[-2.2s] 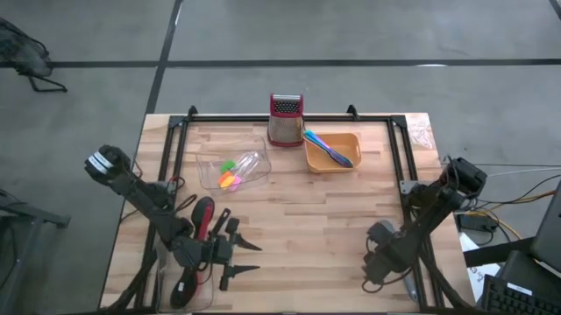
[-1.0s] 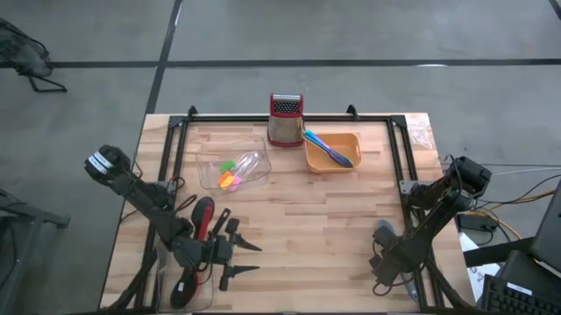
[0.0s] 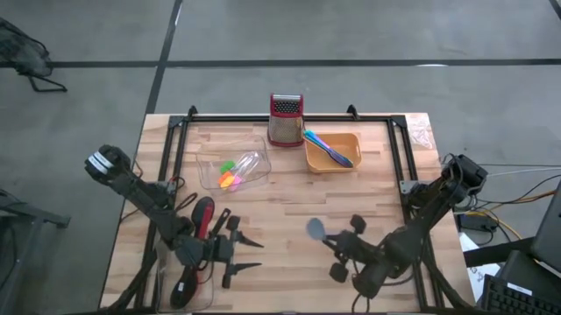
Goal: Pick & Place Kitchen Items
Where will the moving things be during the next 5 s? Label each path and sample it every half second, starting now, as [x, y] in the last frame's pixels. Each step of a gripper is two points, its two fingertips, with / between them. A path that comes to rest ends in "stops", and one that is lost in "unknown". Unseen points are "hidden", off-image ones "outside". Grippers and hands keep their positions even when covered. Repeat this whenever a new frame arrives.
blue-gray serving spoon: [337, 249] [313, 249] [301, 249] [298, 249] [295, 252] [281, 249] [228, 243] [194, 241] [195, 248] [200, 248] [200, 248]
robot's left gripper: [263, 247]/[261, 264] [271, 233]/[272, 249] [291, 231]/[291, 247] [305, 236]/[304, 253] [303, 243]/[303, 248] [292, 244]/[292, 249] [233, 248]/[232, 253] [194, 246]/[195, 249] [190, 254]/[192, 258] [194, 250]/[198, 259] [215, 232]/[217, 241]
robot's right gripper: [327, 239]/[328, 237] [302, 238]/[303, 235] [293, 239]/[293, 236] [291, 240]/[292, 237] [291, 243]/[291, 240] [293, 252]/[294, 241] [296, 259]/[296, 243] [295, 256]/[296, 242] [295, 252]/[296, 241] [295, 248]/[296, 240] [290, 242]/[290, 241]

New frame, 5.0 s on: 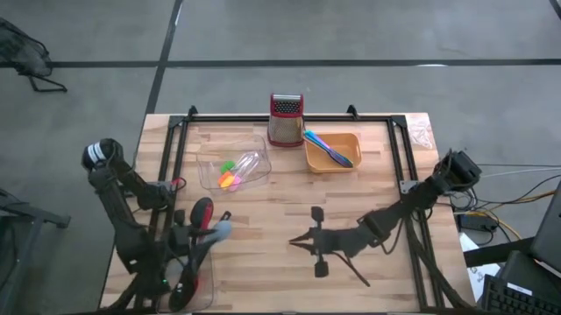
robot's left gripper: [215, 232]/[217, 241] [240, 229]/[240, 229] [264, 234]/[264, 235] [254, 211]/[254, 212] [230, 198]/[230, 201] [224, 195]/[224, 197] [215, 191]/[215, 193] [214, 188]/[214, 190] [215, 187]/[215, 190] stops
robot's right gripper: [290, 242]/[290, 241] [284, 233]/[284, 233] [287, 239]/[287, 239] [299, 219]/[299, 219] [323, 202]/[323, 202] [338, 196]/[338, 196] [349, 193]/[349, 193] [351, 193]/[351, 193] [355, 192]/[355, 192] [359, 194]/[359, 194] [358, 196]/[358, 196]

